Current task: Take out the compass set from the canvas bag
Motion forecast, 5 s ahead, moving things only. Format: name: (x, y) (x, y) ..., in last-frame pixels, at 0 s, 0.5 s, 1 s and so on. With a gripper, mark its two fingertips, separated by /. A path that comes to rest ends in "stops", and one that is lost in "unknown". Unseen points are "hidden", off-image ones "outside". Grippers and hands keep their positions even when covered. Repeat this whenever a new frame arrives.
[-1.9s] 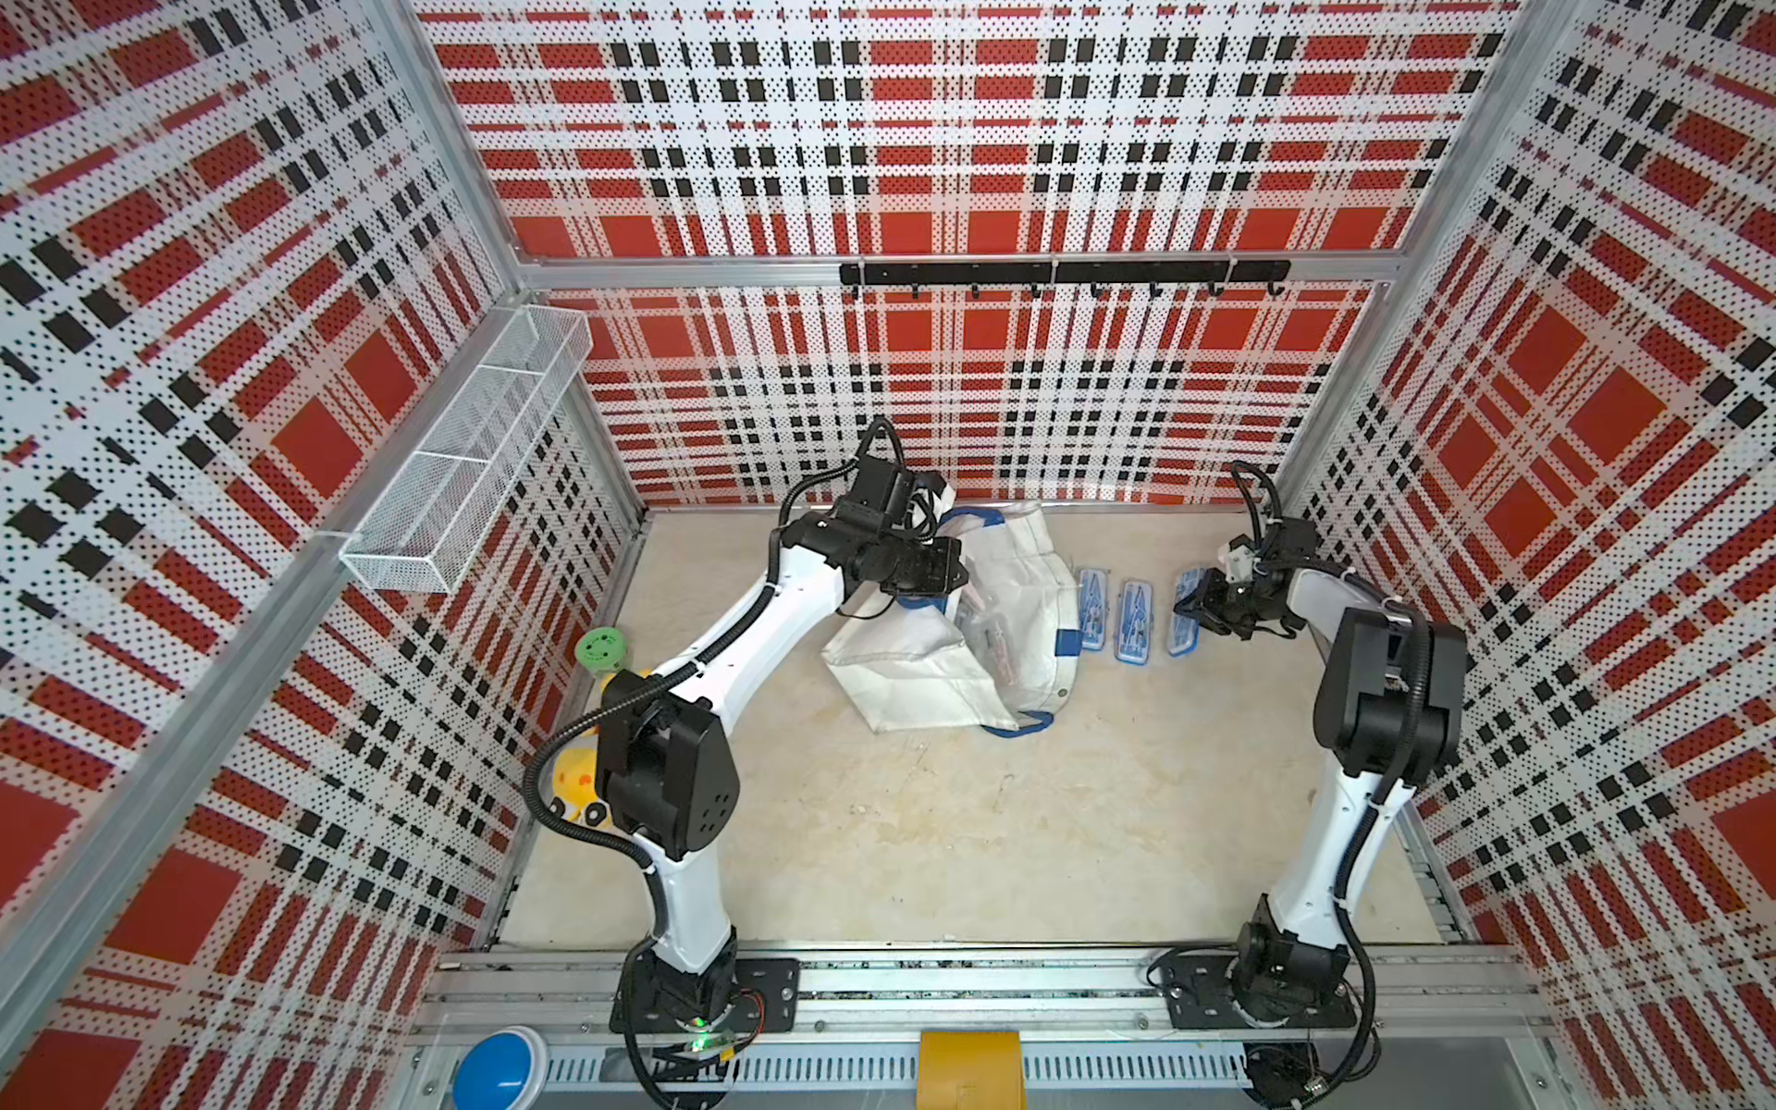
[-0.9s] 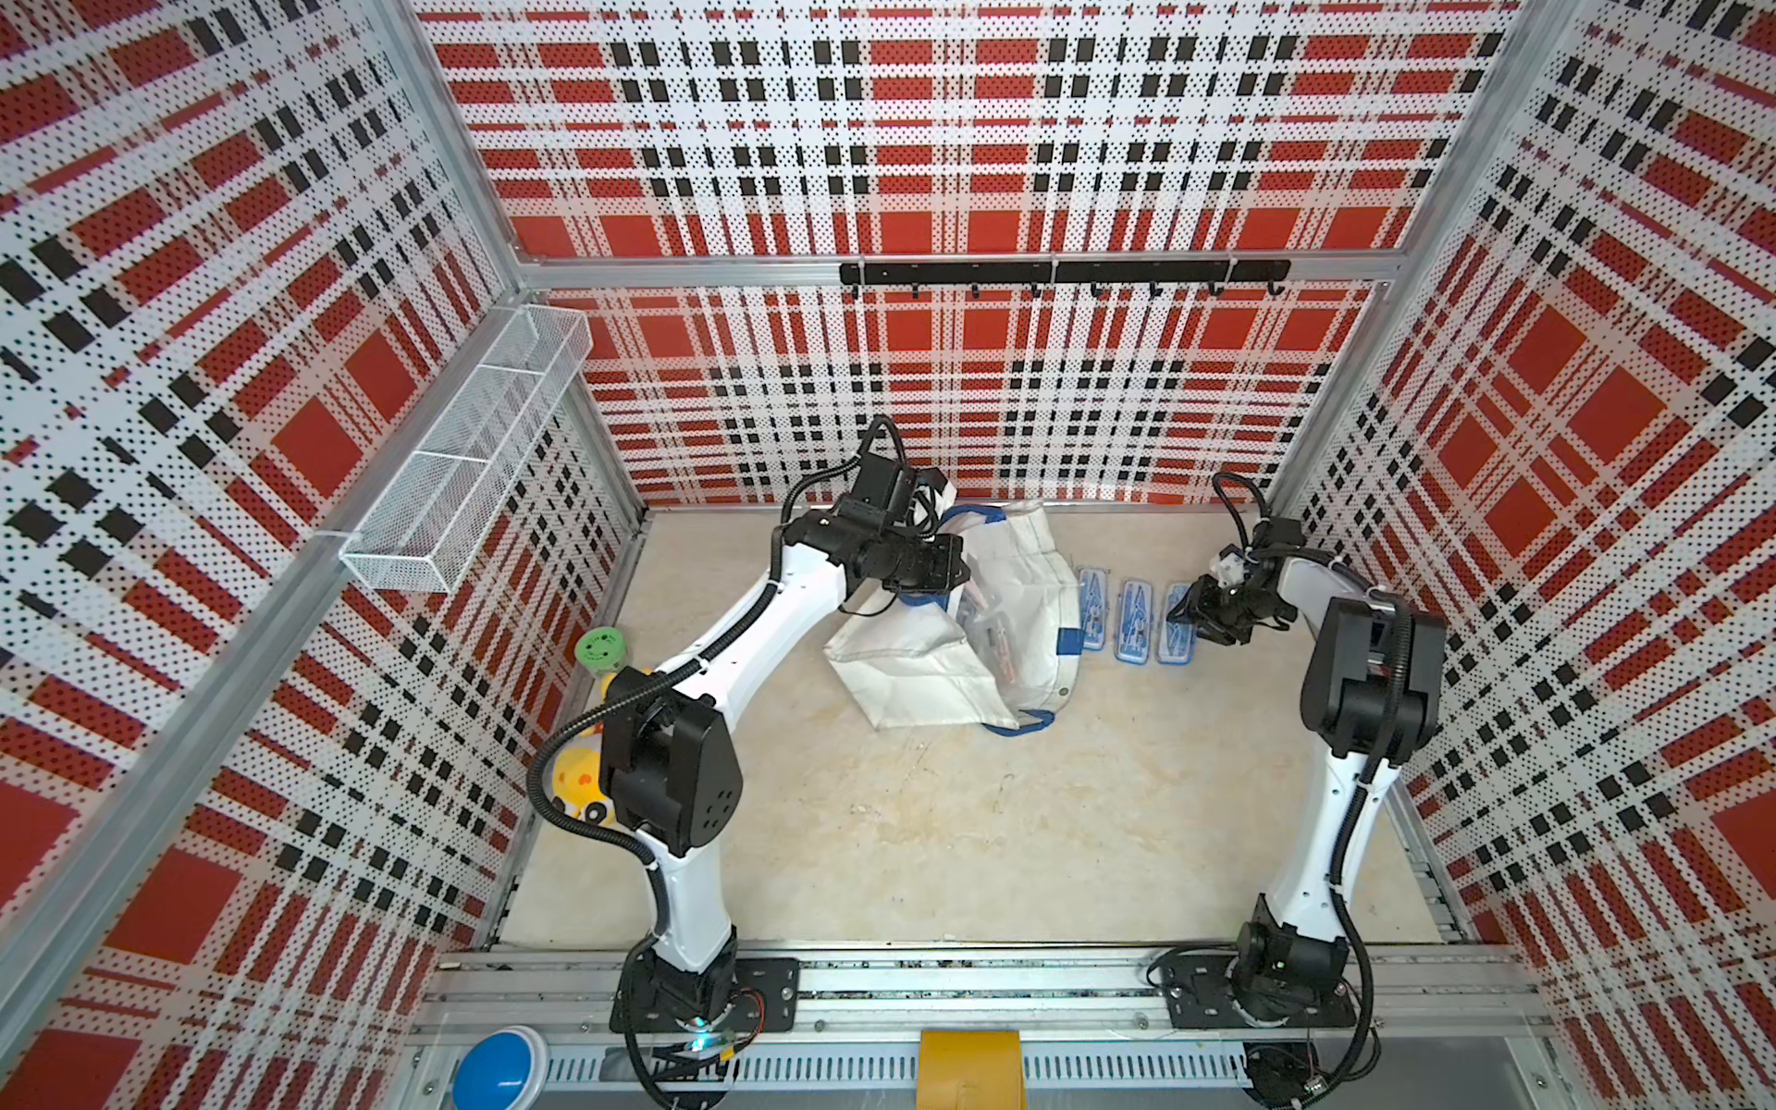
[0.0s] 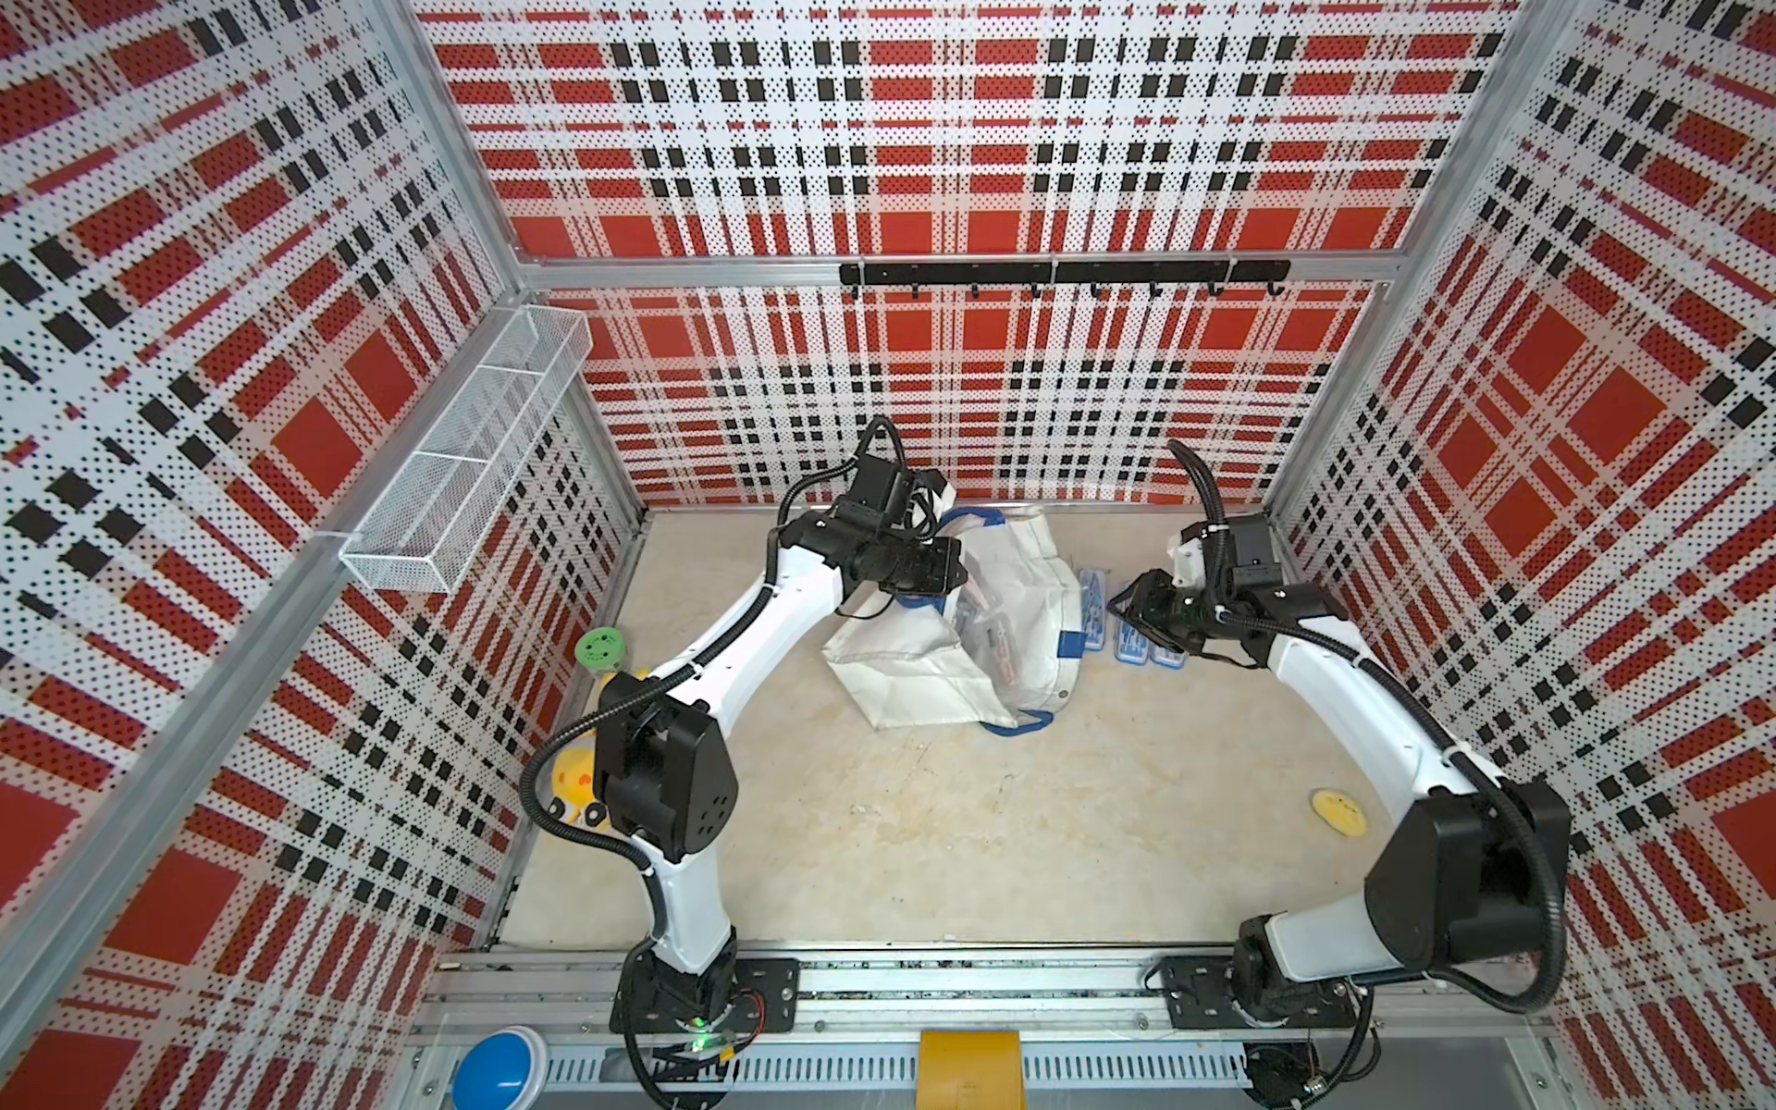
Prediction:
clear case with rose-gold compass: (982, 627) (980, 630) (980, 630) (979, 631) (977, 633) (985, 634) (993, 635) (1078, 627) (1112, 672) (1082, 703) (1077, 711)
robot's left gripper: (964, 577)/(966, 577) (966, 588)/(968, 589) (967, 594)/(969, 594) (967, 594)/(969, 594) (966, 596)/(967, 596) (966, 598)/(967, 599) (960, 596)/(962, 596) (949, 588)/(950, 588) (927, 577)/(928, 577) stops
robot's right gripper: (1108, 605)/(1129, 620) (1001, 655)/(1021, 665) (994, 661)/(1026, 673) (983, 651)/(1018, 663) (968, 651)/(993, 663) (972, 657)/(979, 662) (988, 632)/(995, 637) (1073, 610)/(1081, 615) (1118, 679)/(1125, 684) (1072, 708)/(1079, 713) (1071, 712)/(1087, 724)

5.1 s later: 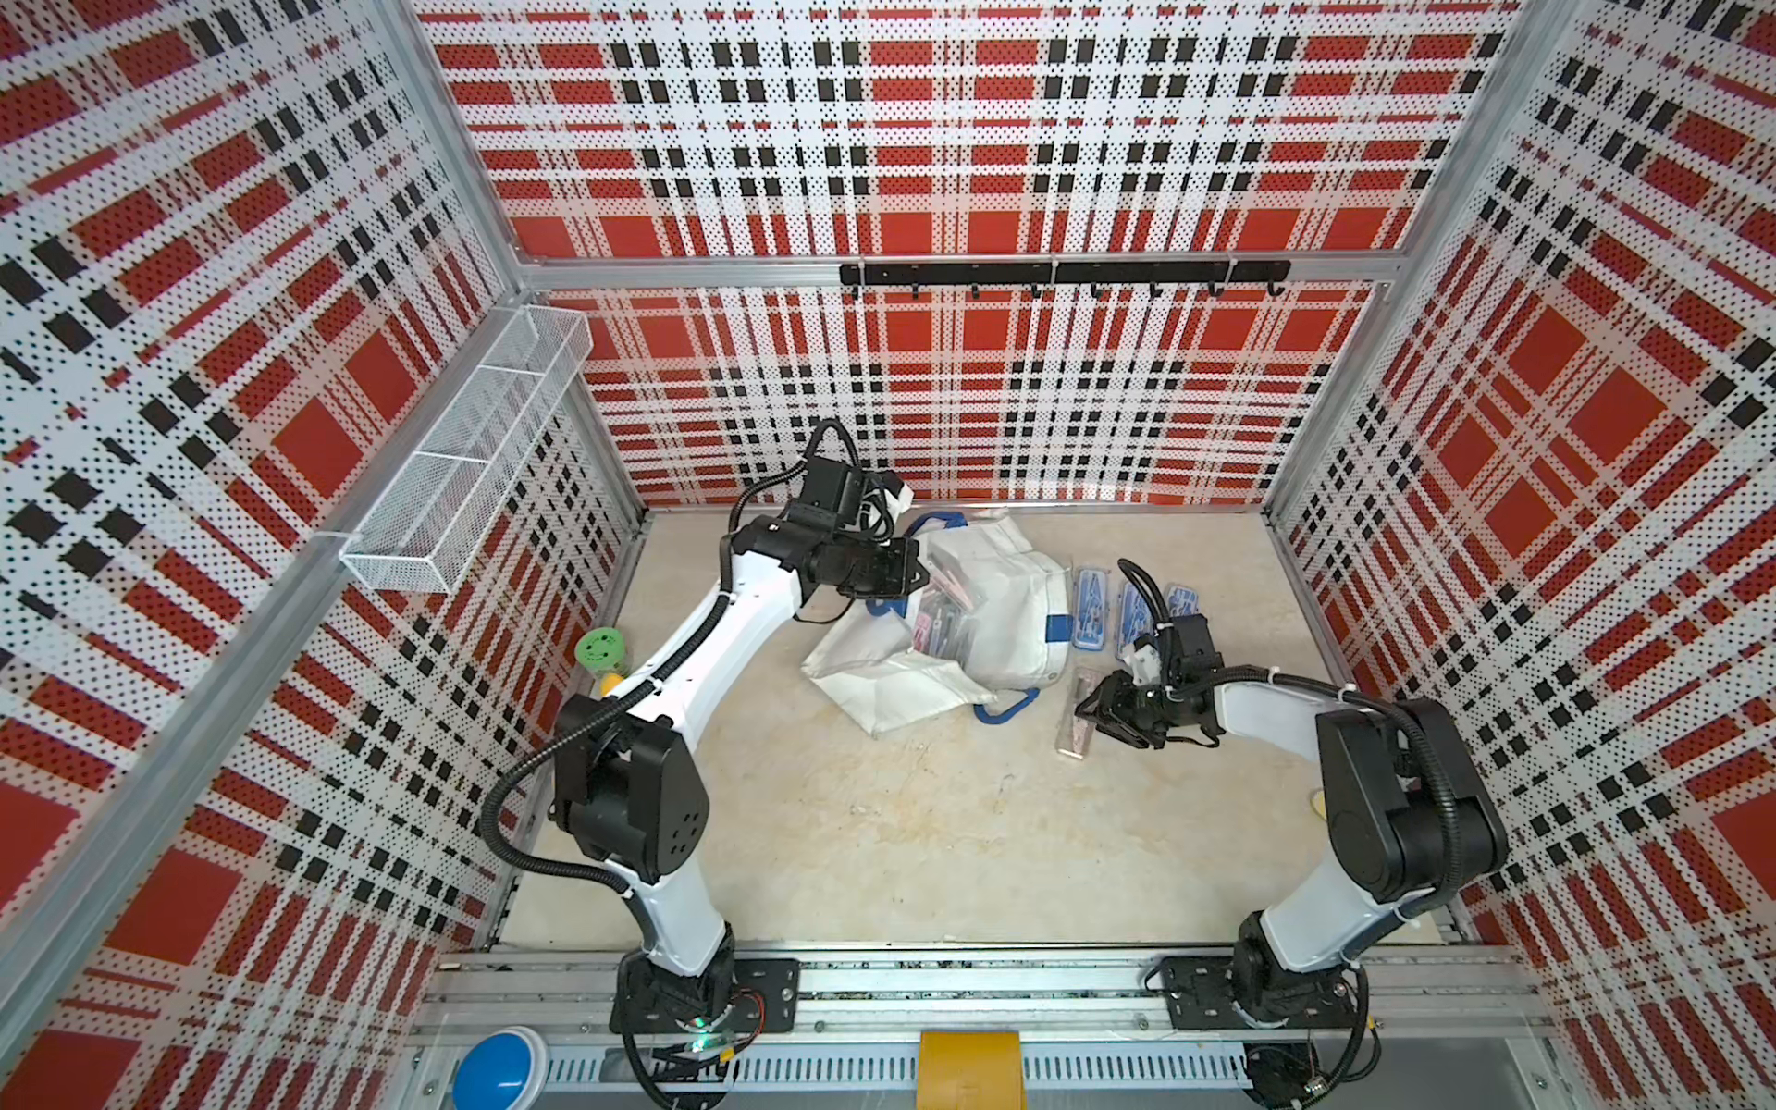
clear case with green compass: (943, 624) (952, 633) (957, 641) (963, 649) (963, 649) (963, 649) (963, 649) (964, 651) (984, 648) (1097, 638) (1121, 672)
robot's left gripper: (926, 579)/(928, 579) (941, 587)/(942, 587) (955, 595)/(957, 595) stops
robot's right gripper: (1076, 711)/(1095, 726) (1088, 655)/(1113, 670) (978, 694)/(998, 698) (948, 717)/(973, 721) (961, 661)/(991, 674) (957, 664)/(983, 681) (961, 676)/(977, 688) (969, 674)/(978, 681) (984, 655)/(993, 661) (1088, 630)/(1096, 636) (1121, 714)/(1129, 721)

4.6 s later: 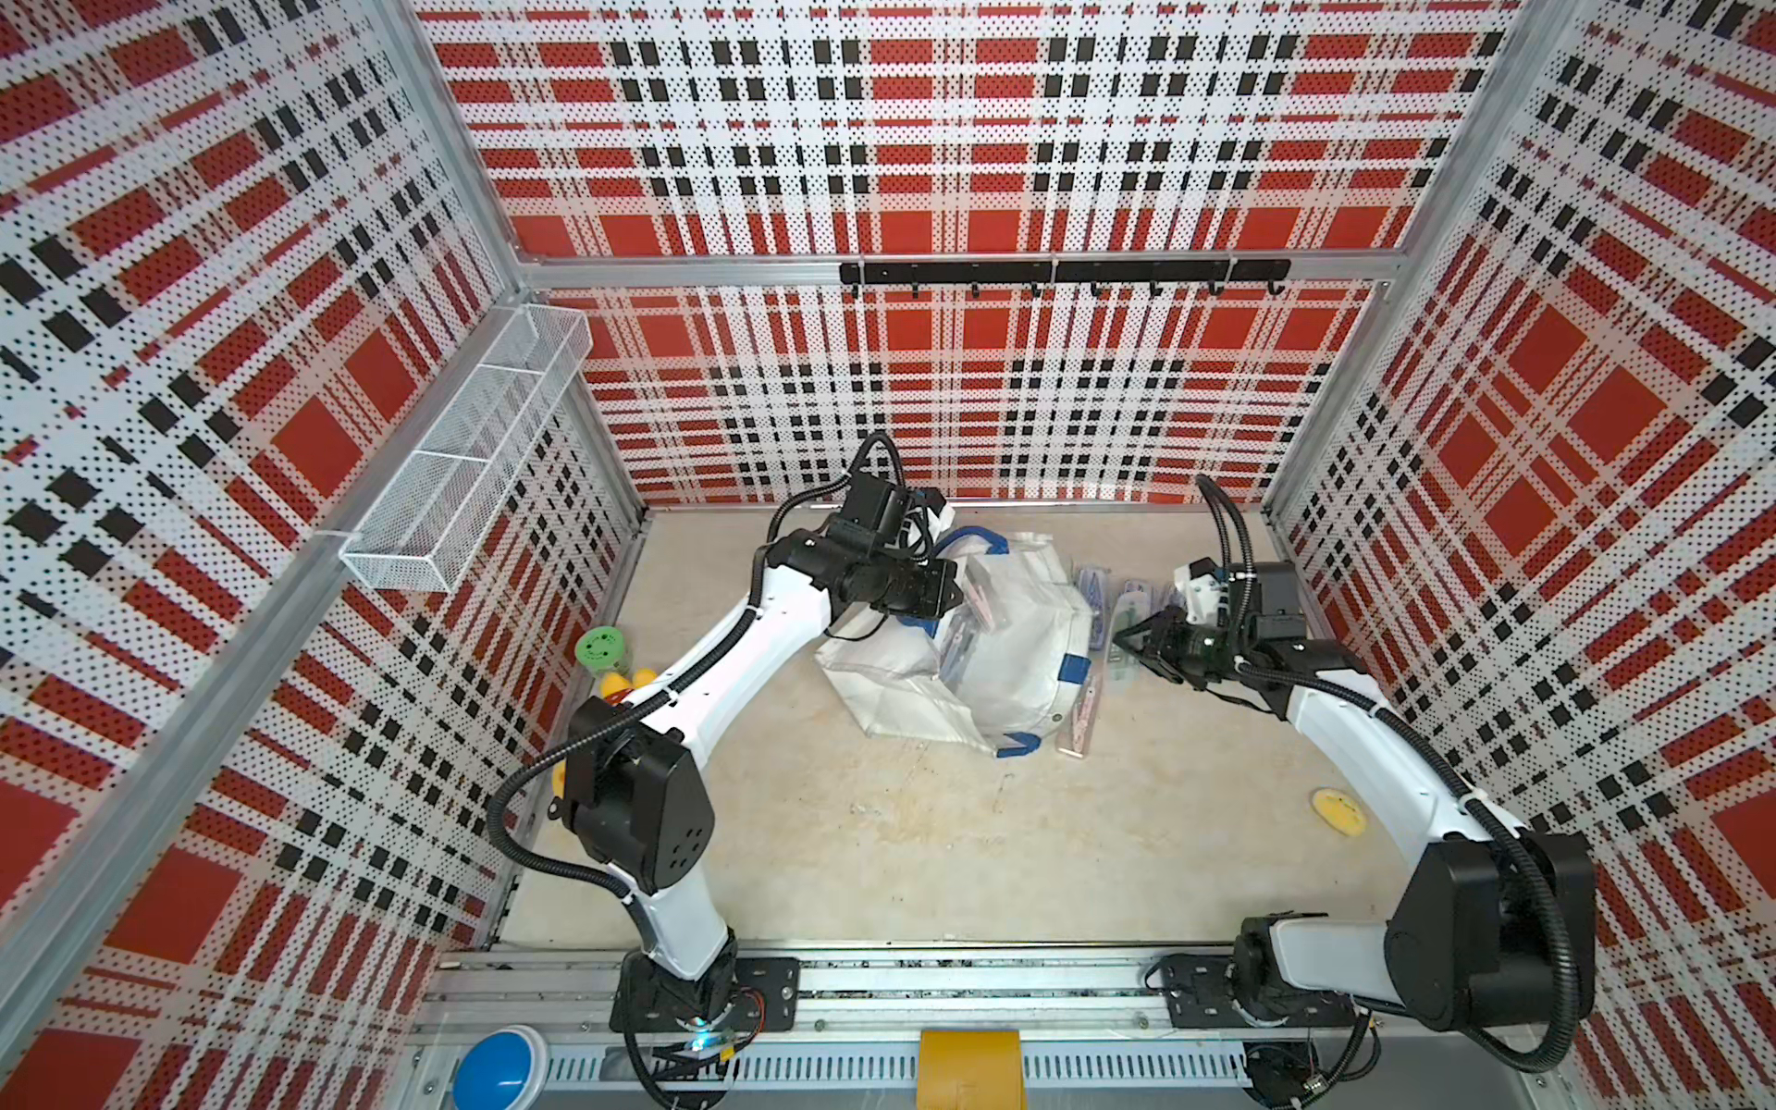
clear case with green compass: (1124, 635) (1121, 682) (1118, 719) stops
robot's right gripper: (1112, 640)/(1120, 646) (1118, 722)/(1127, 730) (1108, 717)/(1115, 724) (1108, 718)/(1122, 732) (1135, 700)/(1159, 719) (1030, 670)/(1056, 676) (968, 669)/(993, 688) (954, 643)/(978, 667) (937, 649)/(956, 670) (926, 642)/(931, 648) (928, 626)/(933, 632)

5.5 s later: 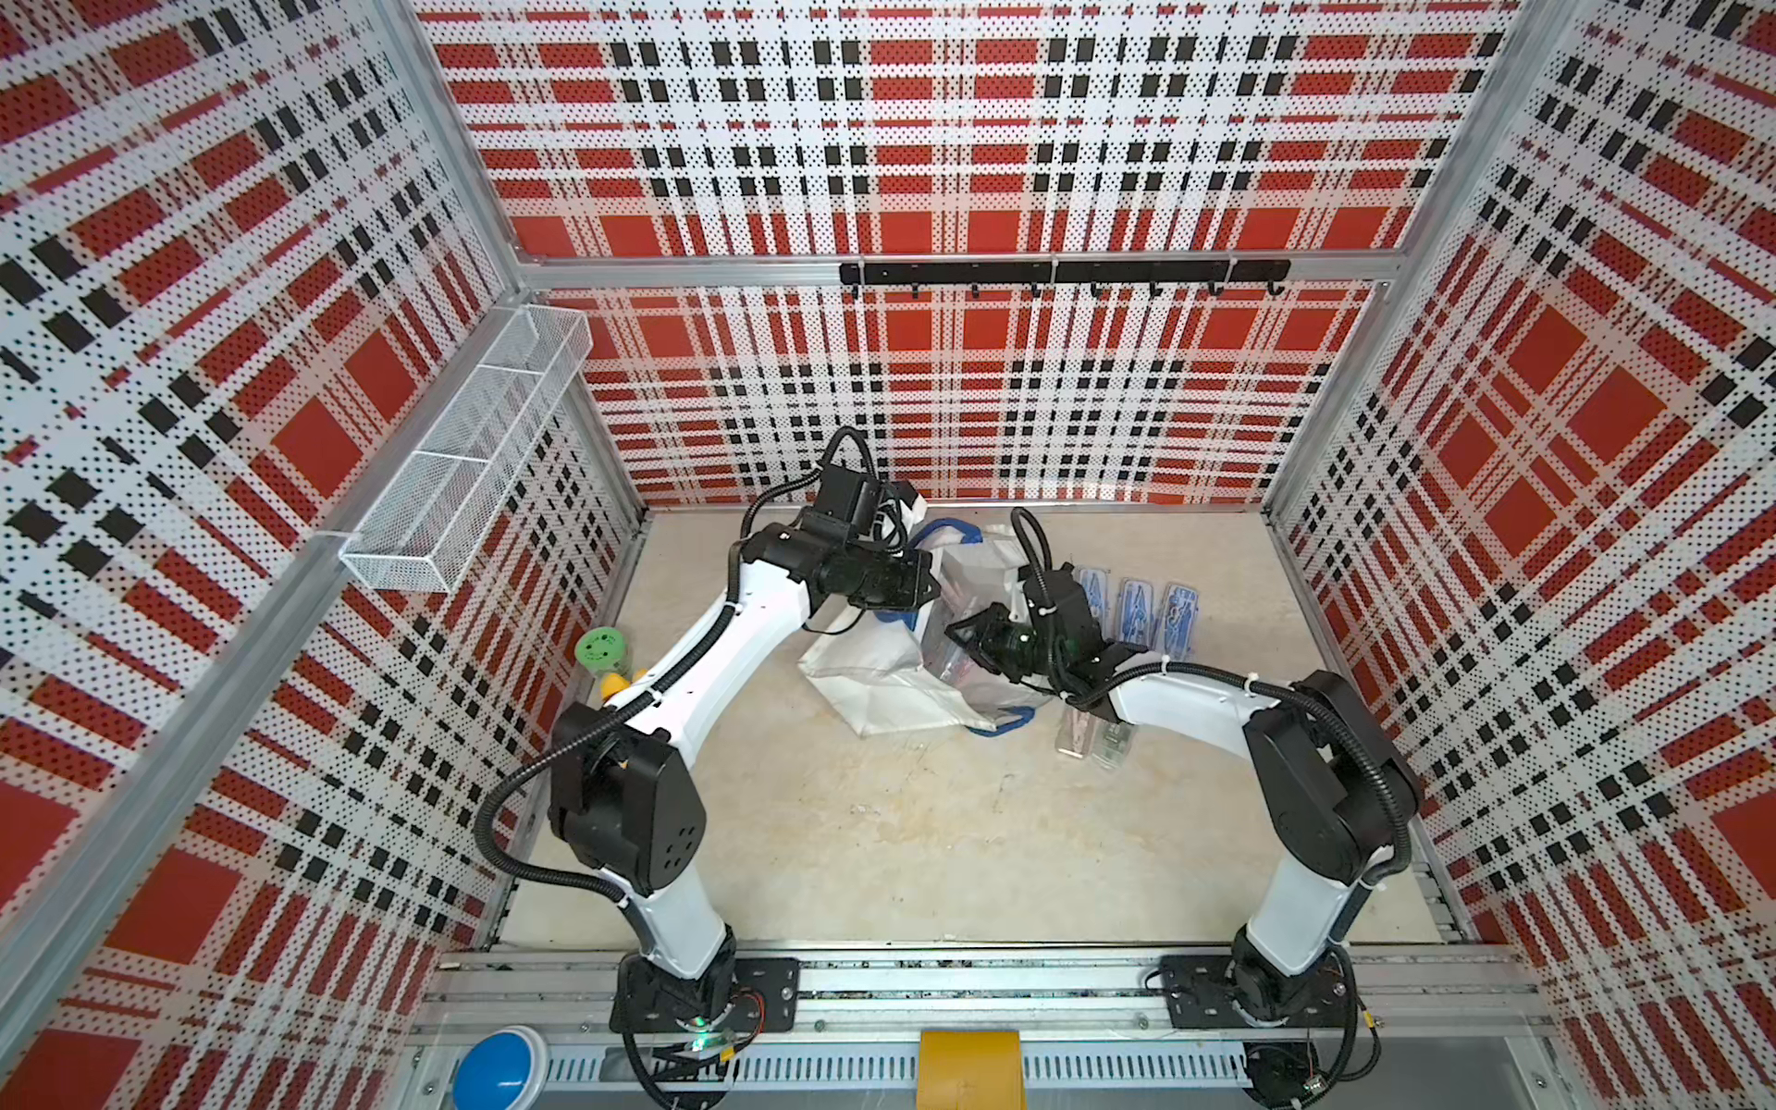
clear case with lavender compass: (949, 641) (999, 622) (1116, 647) (1128, 681) (1141, 716) (1150, 743) stops
robot's right gripper: (947, 630)/(953, 636) (999, 600)/(1004, 606) (1109, 624)/(1114, 631) (1161, 713)/(1168, 720) (1151, 739)/(1158, 746) (1142, 731)/(1149, 737) (1141, 714)/(1159, 732) (1163, 680)/(1186, 698) (1016, 639)/(1042, 642) (963, 661)/(998, 670) (947, 649)/(983, 674)

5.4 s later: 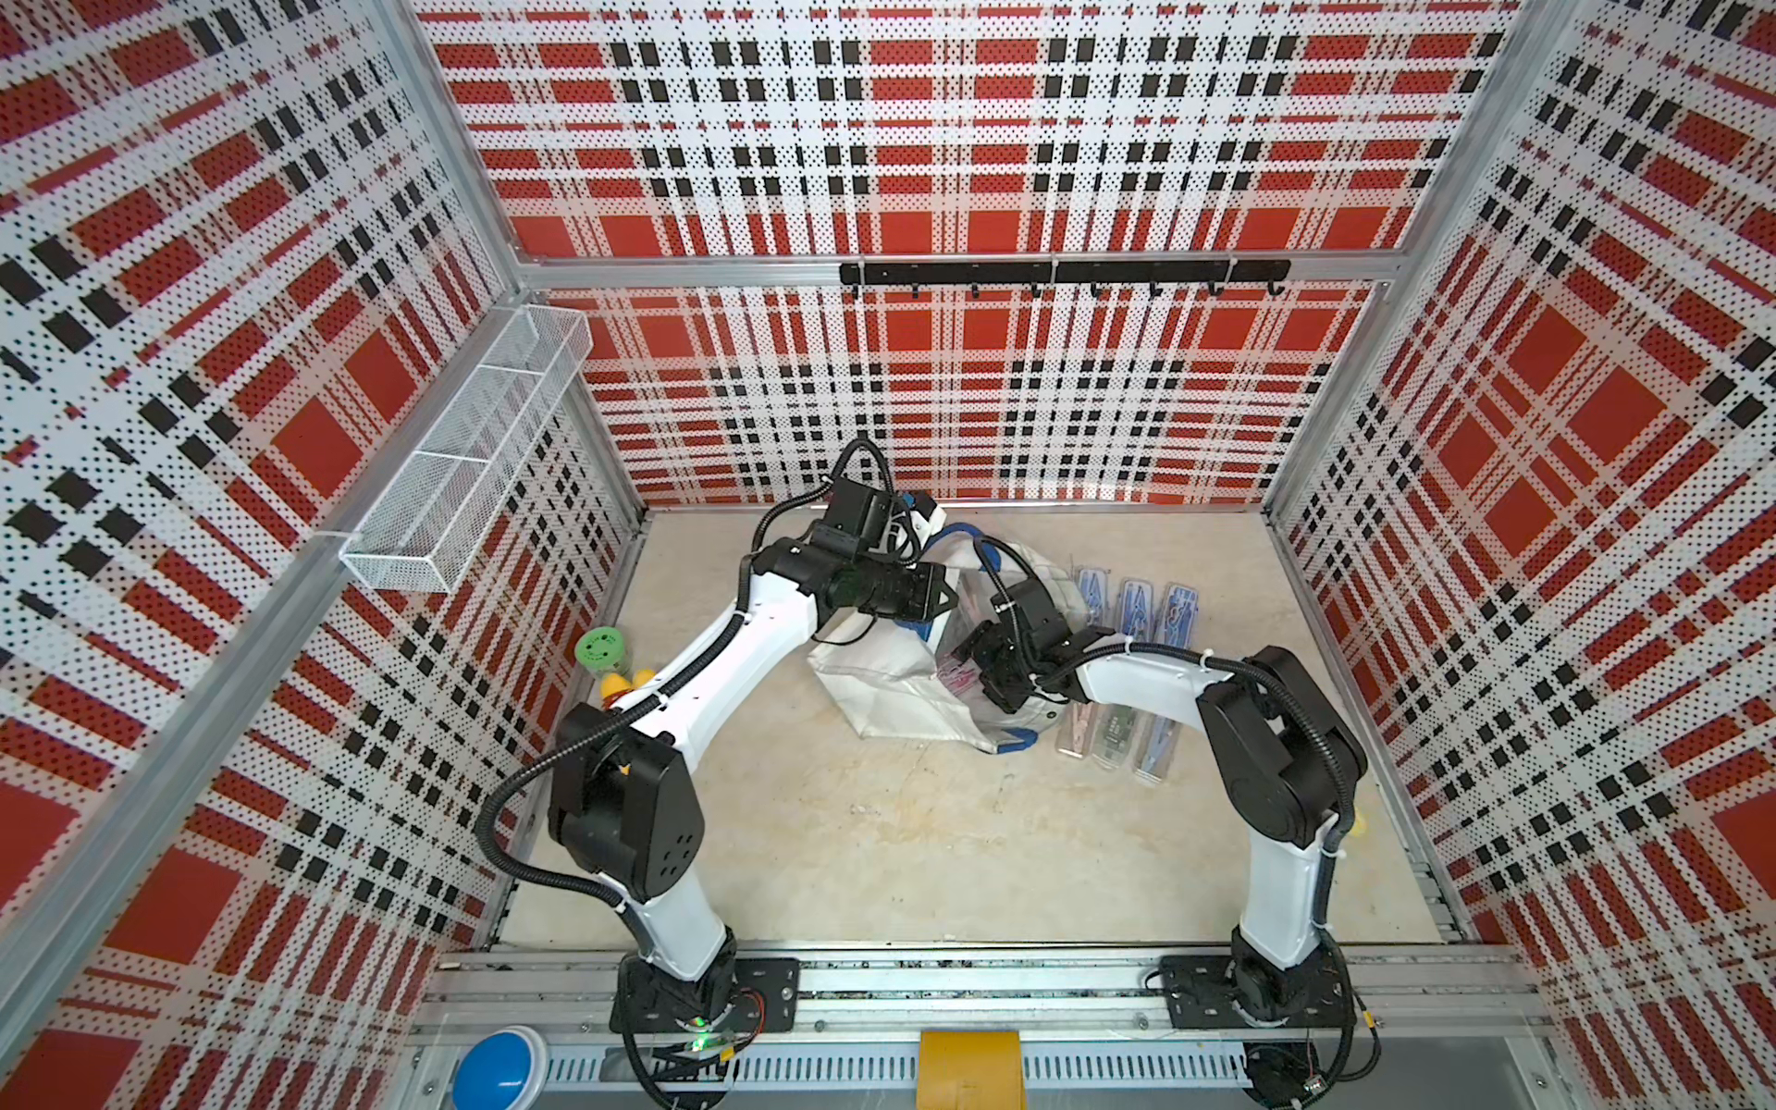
pink compass case: (963, 674) (960, 667) (960, 662) (971, 659) (1016, 659) (1102, 661) (1187, 663) (1221, 667) (1228, 658) (1220, 647) (1215, 644)
robot's right gripper: (957, 652)/(986, 687) (952, 640)/(970, 672) (952, 642)/(968, 667) (971, 638)/(990, 662) (999, 617)/(1023, 637) (1088, 592)/(1113, 611) (1198, 615)/(1228, 633) (1219, 621)/(1253, 632) (1221, 617)/(1253, 627) (1212, 604)/(1244, 613) (1207, 592)/(1246, 606)

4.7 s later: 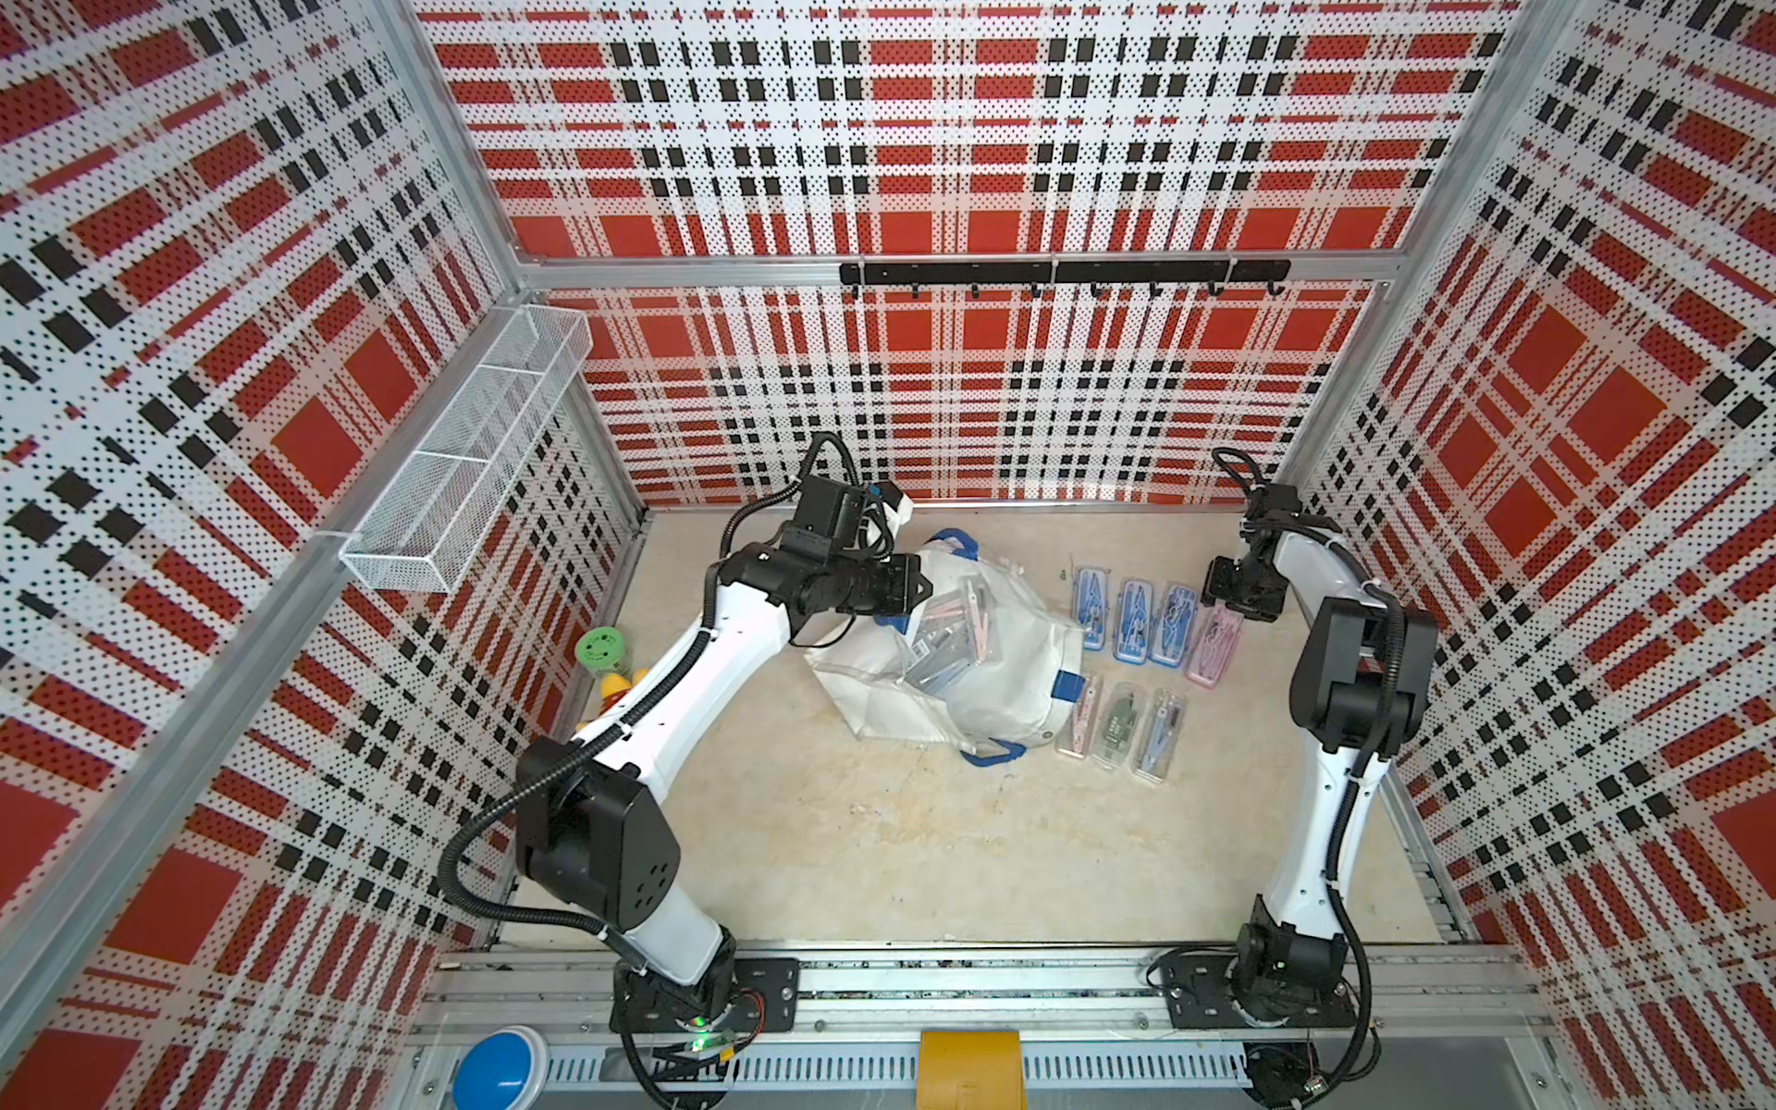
robot's right gripper: (1208, 602)/(1244, 613) (1187, 571)/(1222, 583) (1019, 622)/(1048, 621) (977, 673)/(1005, 676) (955, 665)/(990, 677) (957, 654)/(993, 664) (920, 665)/(951, 685) (907, 661)/(917, 671) (920, 653)/(926, 659) (950, 641)/(956, 646) (979, 645)/(986, 650)

